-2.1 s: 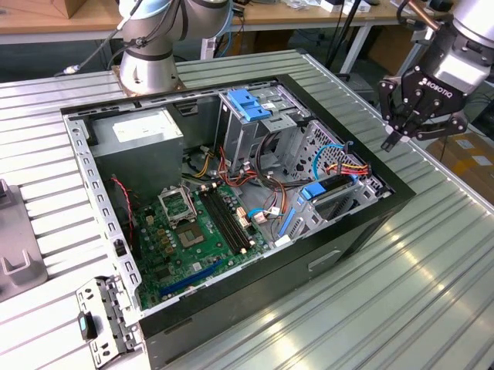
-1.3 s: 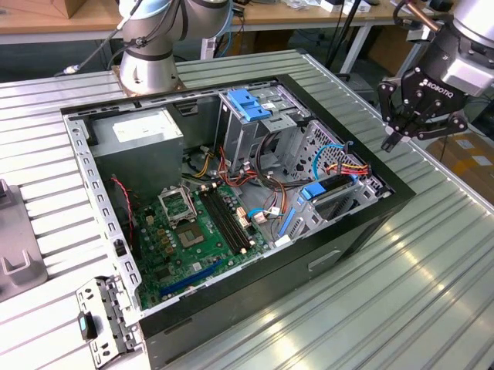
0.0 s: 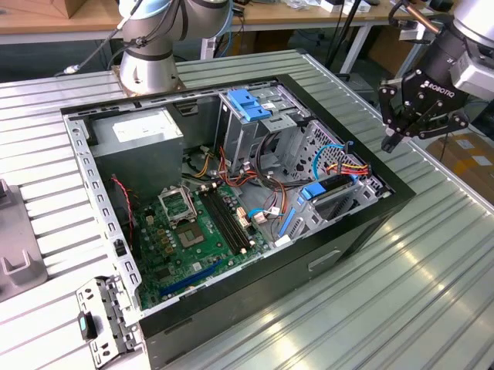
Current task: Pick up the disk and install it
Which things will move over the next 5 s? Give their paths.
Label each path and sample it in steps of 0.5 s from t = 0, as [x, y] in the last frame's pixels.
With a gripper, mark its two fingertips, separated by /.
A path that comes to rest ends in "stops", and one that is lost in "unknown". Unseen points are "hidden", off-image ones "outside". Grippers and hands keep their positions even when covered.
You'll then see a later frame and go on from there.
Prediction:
gripper: [386, 144]/[387, 144] [388, 148]/[388, 148] [387, 150]/[387, 150] [384, 153]/[384, 153] [382, 155]/[382, 155] [380, 156]/[380, 156] [380, 157]/[380, 157] [376, 155]/[384, 158] [372, 154]/[388, 160] [371, 157]/[387, 163] [366, 161]/[382, 168]

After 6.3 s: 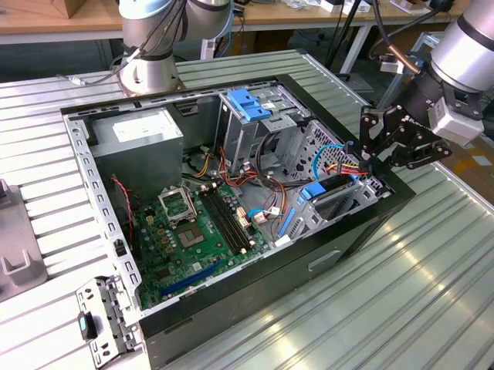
multicolored SATA power cable: [350, 169] [349, 169] [349, 169] [349, 169] [343, 171] [338, 172] stops
gripper: [362, 165]/[378, 172] [364, 166]/[376, 171] [368, 168]/[372, 170] [367, 168]/[371, 170] [360, 171]/[364, 173] [352, 172]/[356, 174] stops

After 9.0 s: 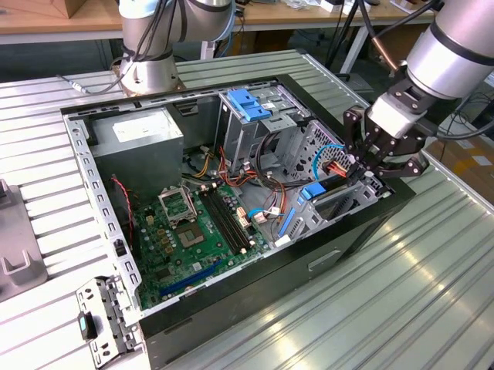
gripper: [353, 173]/[357, 176] [354, 173]/[357, 176] [353, 172]/[356, 175] [352, 172]/[356, 175] [352, 172]/[355, 175] [352, 171]/[355, 175] [351, 171]/[354, 174] [351, 171]/[354, 174] [350, 170]/[353, 174] [348, 169]/[351, 173] [344, 167]/[346, 170]

